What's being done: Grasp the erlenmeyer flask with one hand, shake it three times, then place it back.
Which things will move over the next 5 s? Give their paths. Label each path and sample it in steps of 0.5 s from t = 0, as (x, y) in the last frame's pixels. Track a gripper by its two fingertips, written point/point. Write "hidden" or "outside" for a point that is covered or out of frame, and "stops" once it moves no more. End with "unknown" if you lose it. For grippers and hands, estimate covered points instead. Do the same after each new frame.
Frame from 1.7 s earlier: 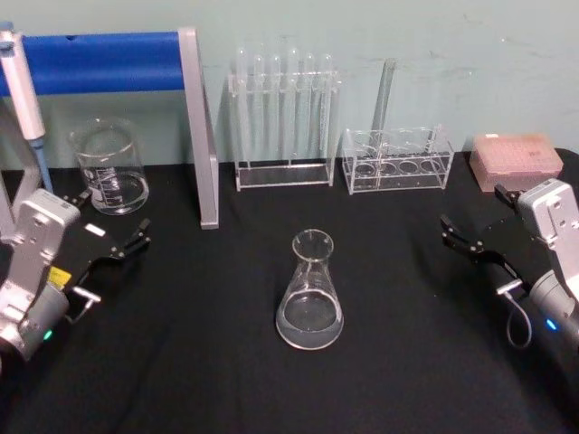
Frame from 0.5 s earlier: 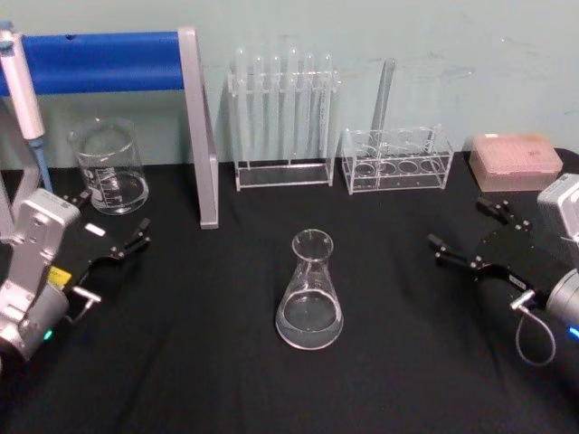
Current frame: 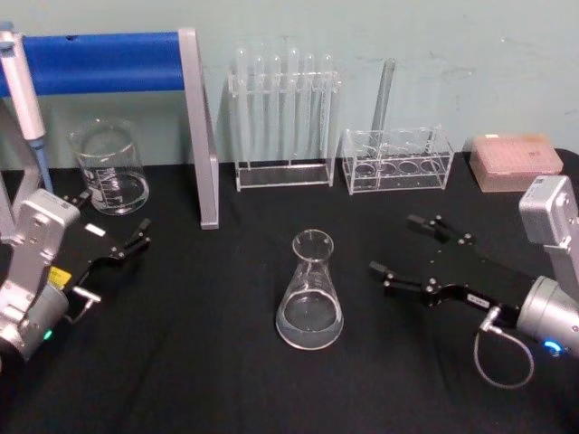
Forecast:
glass erlenmeyer flask: (310, 295) (310, 295) (310, 295) (310, 295) (310, 295) (310, 295) (311, 295) (311, 293) (311, 280) (323, 233) (368, 197)
robot's right gripper: (379, 267)/(415, 223) (335, 290)/(365, 244) (312, 286)/(341, 242) (299, 280)/(327, 235) (299, 282)/(326, 238) (299, 281)/(326, 237) (303, 272)/(320, 244) (306, 268)/(318, 248) (309, 258)/(323, 239) (317, 194)/(337, 179) (373, 164)/(397, 152)

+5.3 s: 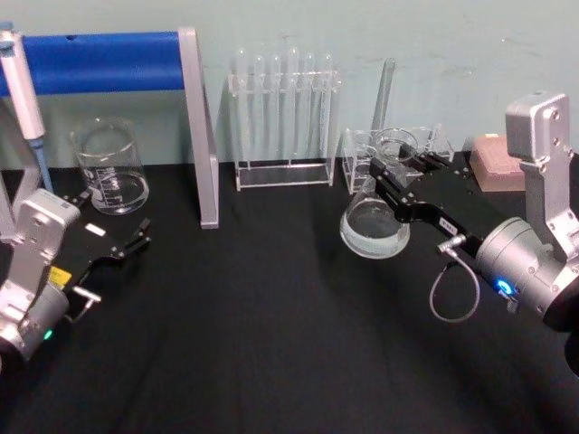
glass erlenmeyer flask: (381, 199) (349, 204) (253, 233) (309, 213) (403, 199) (366, 204) (271, 218) (326, 200) (421, 193) (374, 203) (292, 215)
robot's right gripper: (381, 167)/(406, 156) (347, 173)/(370, 159) (246, 202)/(266, 183) (304, 178)/(328, 163) (417, 167)/(445, 158) (359, 170)/(386, 159) (244, 192)/(267, 174) (303, 170)/(328, 156) (435, 160)/(464, 152) (367, 167)/(394, 157) (265, 189)/(288, 173)

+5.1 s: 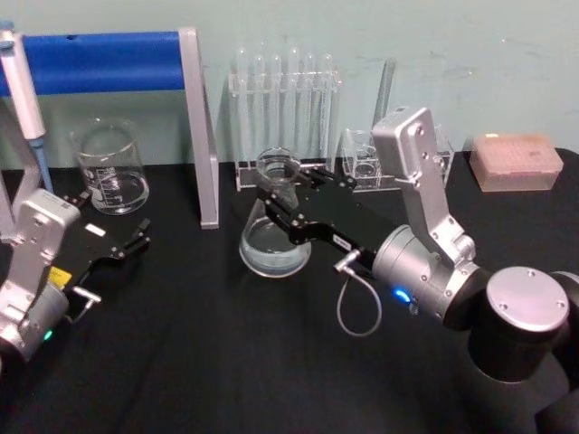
glass erlenmeyer flask: (276, 218) (356, 204) (431, 199) (389, 212) (347, 225) (311, 241) (300, 266) (295, 285) (292, 294) stops
robot's right gripper: (268, 188)/(292, 172) (373, 167)/(399, 155) (430, 167)/(457, 158) (335, 186)/(358, 171) (308, 196)/(330, 180) (306, 212)/(326, 193) (294, 241)/(311, 220) (289, 261)/(304, 239) (286, 268)/(300, 246) stops

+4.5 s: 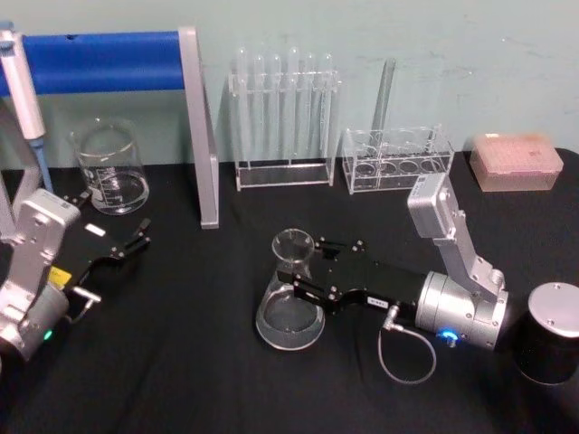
robot's right gripper: (285, 269)/(299, 248) (286, 269)/(299, 248) (287, 274)/(300, 254) (288, 275)/(302, 254) (287, 275)/(302, 254) (281, 285)/(308, 244) (280, 288)/(310, 243) (283, 295)/(312, 248) (331, 301)/(364, 257) (406, 225)/(457, 200) (397, 213)/(451, 197)

